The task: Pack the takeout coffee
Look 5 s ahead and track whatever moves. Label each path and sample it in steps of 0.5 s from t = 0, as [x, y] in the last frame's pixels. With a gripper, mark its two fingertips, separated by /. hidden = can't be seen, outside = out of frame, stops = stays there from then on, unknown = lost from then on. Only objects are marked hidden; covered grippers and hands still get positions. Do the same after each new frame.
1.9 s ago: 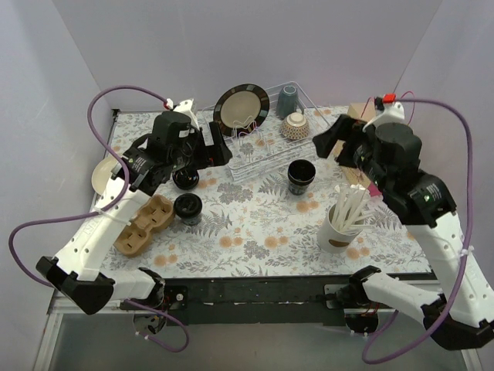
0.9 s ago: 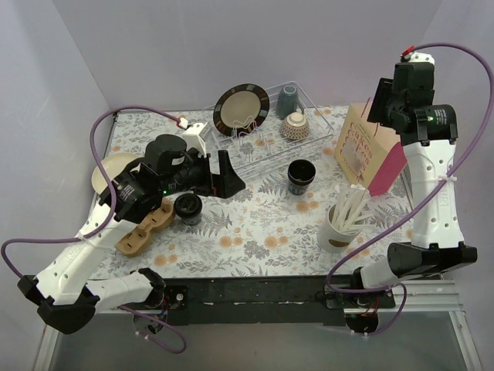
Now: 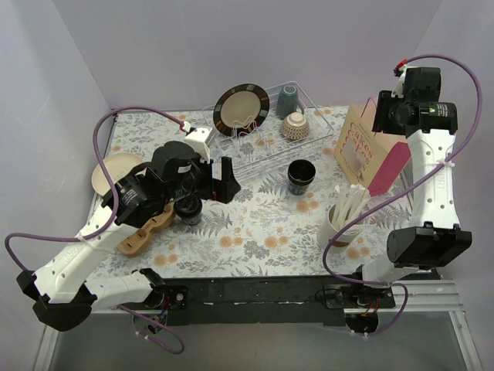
paper bag with pink handles: [370, 150] [370, 150] [387, 95] [331, 115] [261, 172] [257, 192] [262, 195] [269, 196] stops
robot's left gripper: [211, 179]/[240, 186] [209, 178]/[239, 186] [198, 170]/[230, 175] [185, 165]/[219, 165] [181, 153]/[216, 145] [187, 175]/[219, 165] [177, 181]/[205, 166] [154, 199]/[174, 176] [134, 206]/[148, 180] [137, 236]/[150, 216] [138, 227]/[149, 209]
robot's right gripper: [374, 127]/[388, 128] [371, 138]/[372, 138] [386, 90]/[386, 90] [298, 111]/[298, 111] [273, 178]/[273, 178] [271, 190]/[271, 190] [274, 198]/[274, 198] [277, 205]/[278, 196] [278, 205]/[282, 185] [290, 186]/[298, 164] [292, 184]/[300, 161]

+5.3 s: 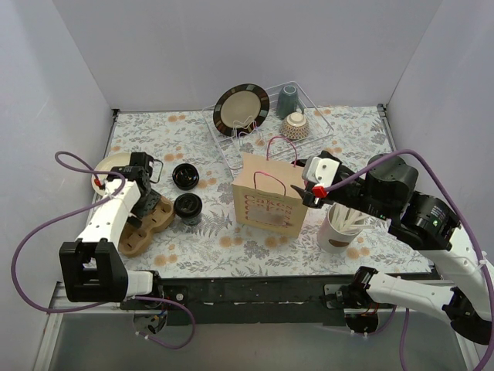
robot's left gripper: [138, 226]/[150, 209] [137, 231]/[147, 218] [138, 229]/[145, 219] [136, 231]/[146, 217] [137, 229]/[145, 219] [137, 226]/[142, 219] [135, 223]/[140, 215] [138, 225]/[154, 208] [137, 226]/[150, 213] [138, 224]/[146, 216] [135, 220]/[143, 211]

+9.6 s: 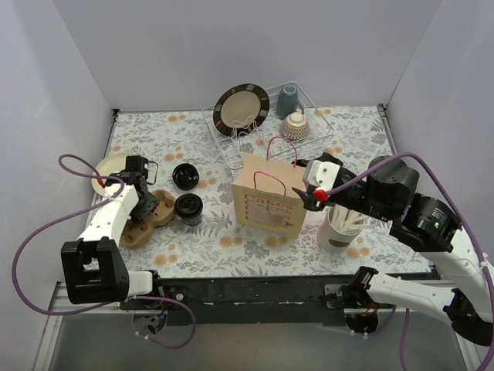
brown pulp cup carrier: [145, 219] [145, 219] [144, 214] [141, 206] [140, 181] [158, 134] [216, 110] [267, 128] [274, 143] [273, 158] [271, 170]
robot's left gripper: [141, 222]/[149, 212] [140, 221]/[147, 214] [138, 219]/[146, 211] [138, 216]/[145, 208] [131, 188]/[138, 179] [143, 139]/[151, 130] [205, 115]/[211, 107] [262, 132]/[268, 124] [263, 155]/[268, 147] [264, 164]/[270, 158] [260, 171]/[268, 167]
robot's right gripper: [292, 187]/[300, 162] [291, 187]/[300, 162] [289, 187]/[298, 162] [289, 187]/[298, 163] [292, 174]/[305, 152] [309, 156]/[329, 142] [314, 152]/[335, 141] [322, 149]/[344, 139] [317, 150]/[336, 144] [307, 160]/[325, 159] [297, 168]/[313, 168]

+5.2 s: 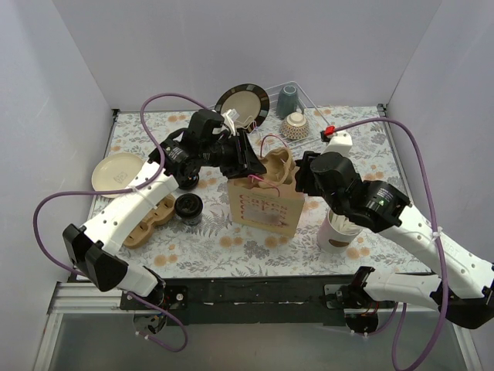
paper bag with pink handles: [268, 196] [264, 196] [262, 196] [260, 194] [256, 192] [251, 190] [253, 188] [256, 185] [254, 185] [251, 188] [250, 192]
brown pulp cup carrier: [269, 174] [267, 176] [268, 176] [263, 177] [259, 179] [255, 181] [255, 184] [256, 188] [255, 186] [254, 192] [252, 196]
robot's left gripper: [257, 173]/[265, 170] [254, 175]/[262, 173] [252, 174]/[261, 171] [247, 175]/[257, 173] [241, 172]/[250, 171] [239, 181]/[249, 179] [234, 184]/[263, 177] [246, 169]/[274, 160] [241, 177]/[266, 163] [243, 198]/[266, 186] [236, 203]/[262, 195]
robot's right gripper: [297, 174]/[312, 175] [293, 179]/[307, 180] [294, 182]/[302, 183] [297, 181]/[297, 181] [291, 178]/[291, 178] [289, 179]/[289, 179] [289, 180]/[289, 180] [292, 178]/[292, 178] [290, 180]/[290, 180] [279, 180]/[279, 180] [279, 182]/[279, 182]

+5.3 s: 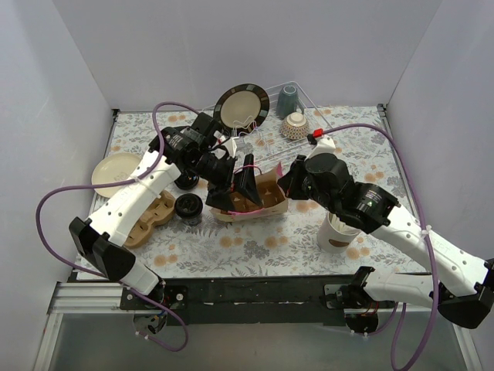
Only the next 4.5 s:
paper bag with pink handles: [250, 194] [254, 194] [258, 194] [262, 196] [265, 202] [267, 205] [267, 202] [241, 204] [240, 204] [232, 206]
brown pulp cup carrier: [252, 197] [255, 196] [259, 196] [261, 199] [262, 205] [262, 209] [262, 207] [239, 207] [237, 206] [233, 207]
robot's left gripper: [236, 212]/[261, 204] [235, 216]/[260, 206] [240, 221]/[262, 210] [241, 215]/[265, 205] [236, 213]/[261, 205] [236, 213]/[261, 205] [236, 212]/[260, 206] [235, 210]/[259, 205] [237, 203]/[260, 197] [236, 192]/[261, 185]
robot's right gripper: [279, 181]/[279, 181] [277, 178]/[277, 178] [279, 176]/[281, 176] [274, 165]/[284, 156] [259, 175]/[265, 161] [257, 167]/[257, 167] [255, 156]/[255, 156] [257, 157]/[257, 157] [258, 159]/[258, 159] [254, 170]/[254, 170]

